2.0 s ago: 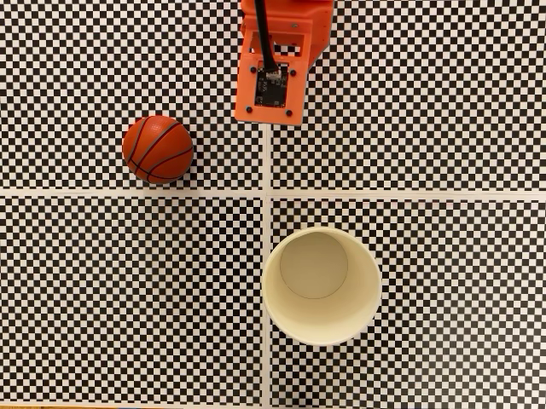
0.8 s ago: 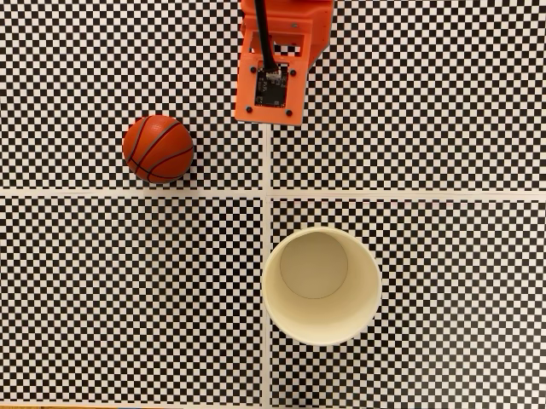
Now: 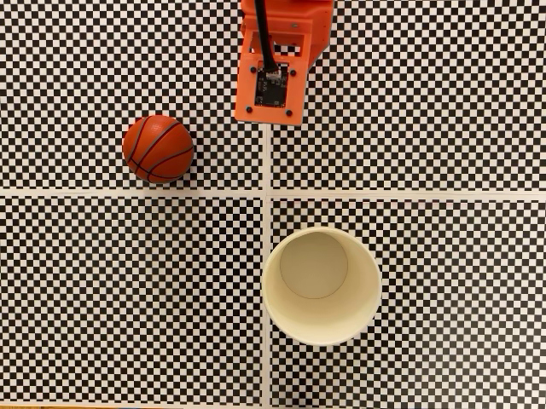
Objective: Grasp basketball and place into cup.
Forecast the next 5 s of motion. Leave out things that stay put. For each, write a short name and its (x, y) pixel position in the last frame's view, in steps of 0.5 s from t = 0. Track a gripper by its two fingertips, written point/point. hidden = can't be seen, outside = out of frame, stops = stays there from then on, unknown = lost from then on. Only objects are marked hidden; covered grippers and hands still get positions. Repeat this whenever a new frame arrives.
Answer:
orange robot gripper: (270, 92)/(290, 94) (270, 92)/(290, 94) (260, 87)/(282, 89) (215, 101)/(243, 106) (121, 155)/(153, 163) (54, 131)/(81, 144) (51, 121)/(88, 138) (91, 118)/(147, 140) (111, 125)/(175, 150) (117, 138)/(184, 166) (125, 140)/(189, 170)

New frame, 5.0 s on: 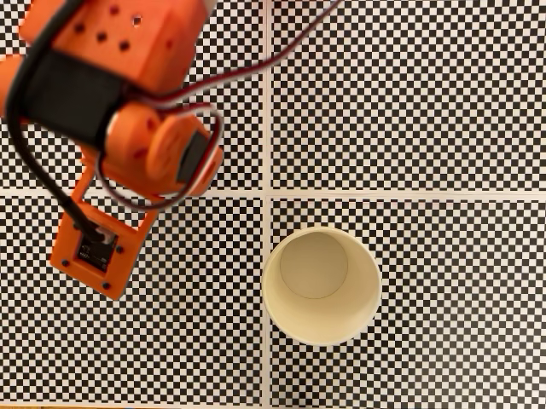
orange robot gripper: (125, 140)/(189, 170) (128, 128)/(187, 156) (132, 135)/(190, 163) (132, 135)/(191, 162) (130, 135)/(189, 163) (128, 137)/(188, 165) (127, 141)/(186, 168) (128, 142)/(187, 170) (129, 143)/(188, 170) stops

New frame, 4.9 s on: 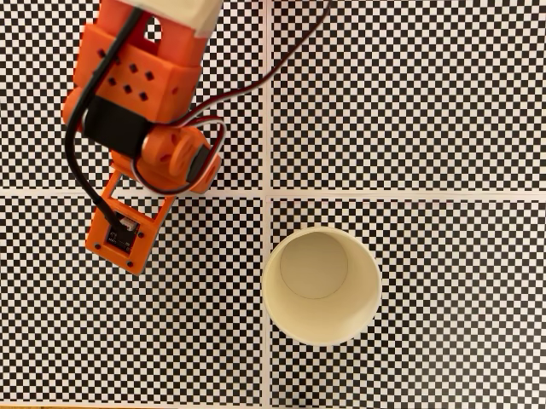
small orange basketball: hidden hidden hidden (164, 160) (189, 179) (222, 208) (269, 252) (316, 295) (333, 316) (328, 322) (323, 327)
orange robot gripper: (133, 145)/(189, 170) (131, 145)/(185, 170) (129, 148)/(184, 173) (134, 157)/(194, 182) (152, 182)/(224, 204) (181, 213)/(261, 229) (226, 256)/(311, 261) (270, 300)/(361, 292) (286, 319)/(377, 308) (283, 321)/(372, 312) (279, 324)/(367, 316)

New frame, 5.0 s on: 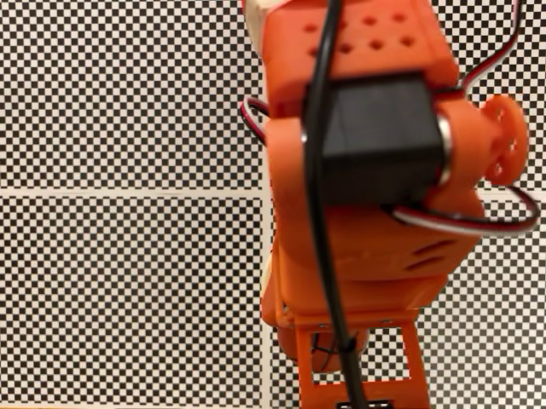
small orange basketball: (323, 327) (315, 330) (307, 333) hidden hidden hidden hidden (342, 272) stops
white paper cup: (322, 286) hidden hidden (307, 294) hidden hidden hidden (357, 279) stops
orange robot gripper: (279, 324)/(367, 316) (265, 325)/(362, 322) (252, 325)/(357, 327) (246, 326)/(362, 328) (247, 325)/(369, 326) (243, 274)/(344, 275) (234, 190)/(300, 192) (220, 101)/(257, 105) (222, 55)/(253, 59) (241, 53)/(268, 55) (258, 73)/(283, 74)

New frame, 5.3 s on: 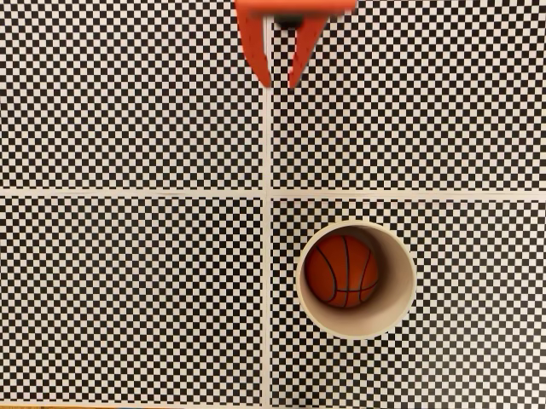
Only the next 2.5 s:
orange robot gripper: (268, 87)/(292, 87) (278, 135)/(300, 135) (280, 135)/(300, 134) (279, 123)/(299, 122) (278, 111)/(297, 110) (276, 99)/(296, 99)

